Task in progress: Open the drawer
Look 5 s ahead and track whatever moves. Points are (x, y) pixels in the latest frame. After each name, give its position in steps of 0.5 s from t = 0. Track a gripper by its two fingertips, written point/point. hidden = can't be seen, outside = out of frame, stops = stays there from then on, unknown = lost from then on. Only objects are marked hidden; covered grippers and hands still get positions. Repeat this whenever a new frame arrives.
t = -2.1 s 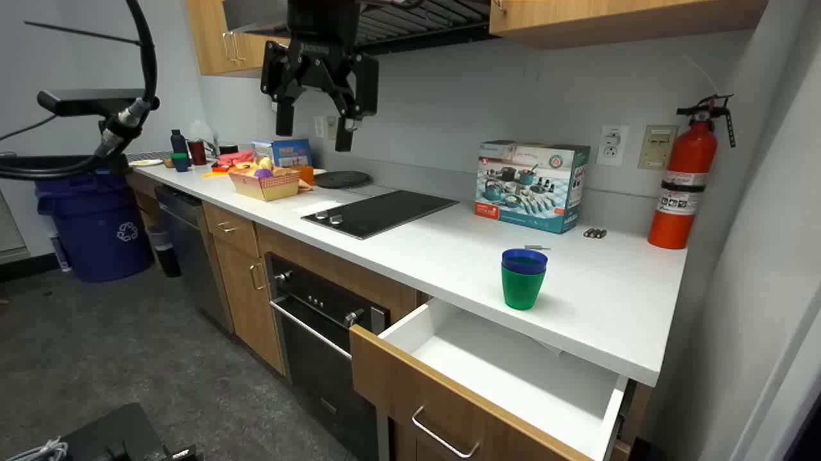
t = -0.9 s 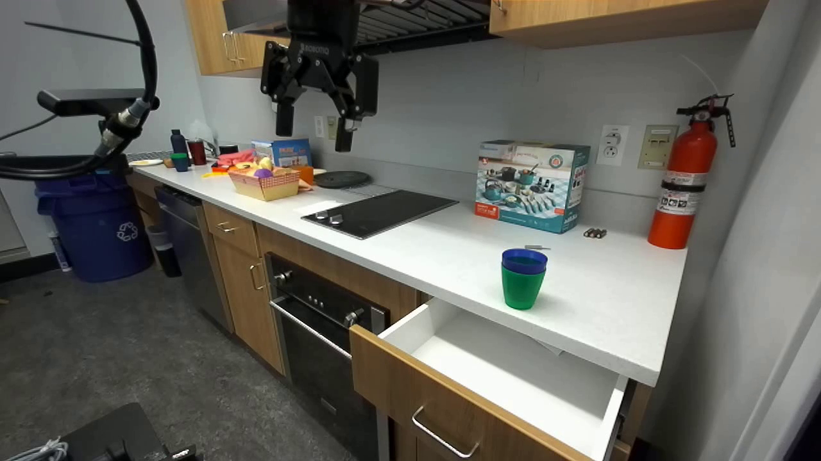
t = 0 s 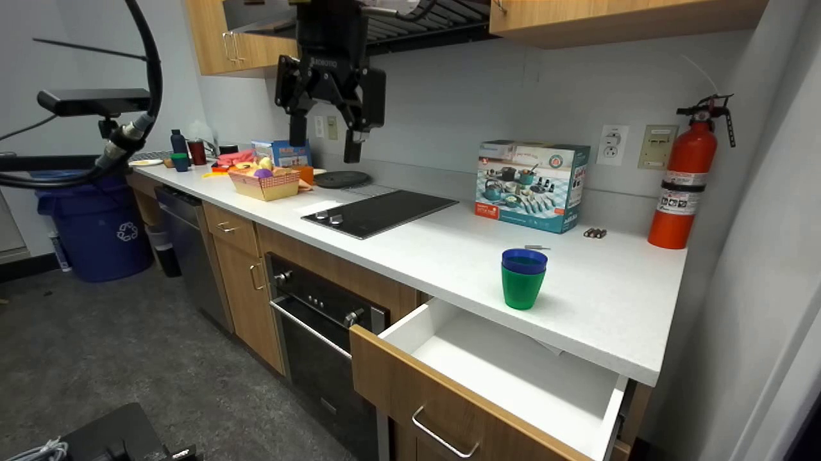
gripper: (352, 162)/(301, 148) (399, 208)/(363, 190) (429, 287)/(405, 257) (426, 300)/(405, 270) (426, 307)/(407, 275) (433, 360)/(424, 323) (428, 384)/(426, 346) (415, 392)/(416, 356) (411, 387)/(412, 366) (407, 387)/(409, 370) (391, 399)/(391, 368)

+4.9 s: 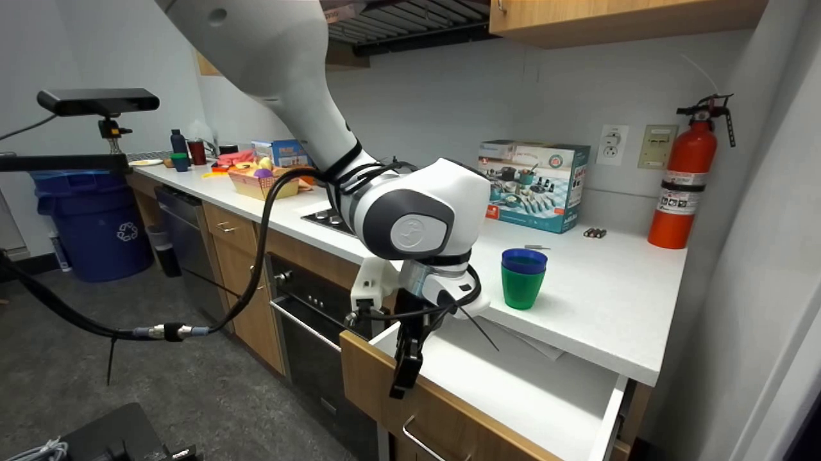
wooden drawer with white interior: (489, 385) (488, 387) (488, 387) (488, 387) (488, 387) (487, 387) (485, 387) (476, 392) (472, 394) (468, 396) (464, 397)
gripper: (397, 396)/(398, 371) (390, 400)/(390, 363) (403, 386)/(402, 349) (418, 363)/(415, 327) (436, 374)/(435, 342) (433, 378)/(433, 367) (419, 388)/(419, 388) (398, 406)/(398, 406) (393, 409)/(393, 408) (385, 408)/(385, 407) (374, 410)/(374, 410)

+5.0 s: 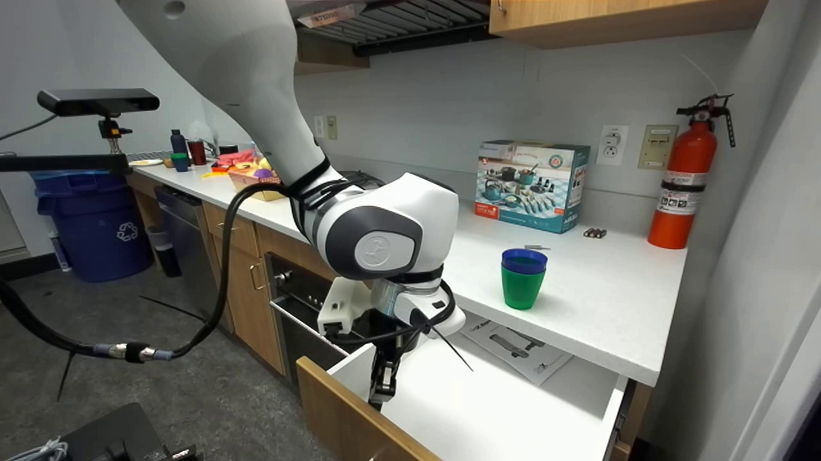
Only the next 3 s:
gripper: (374, 410)/(374, 410) (367, 409)/(367, 409) (349, 417)/(349, 417) (340, 421)/(340, 421) (352, 399)/(352, 398) (375, 355)/(375, 354) (390, 308)/(390, 308)

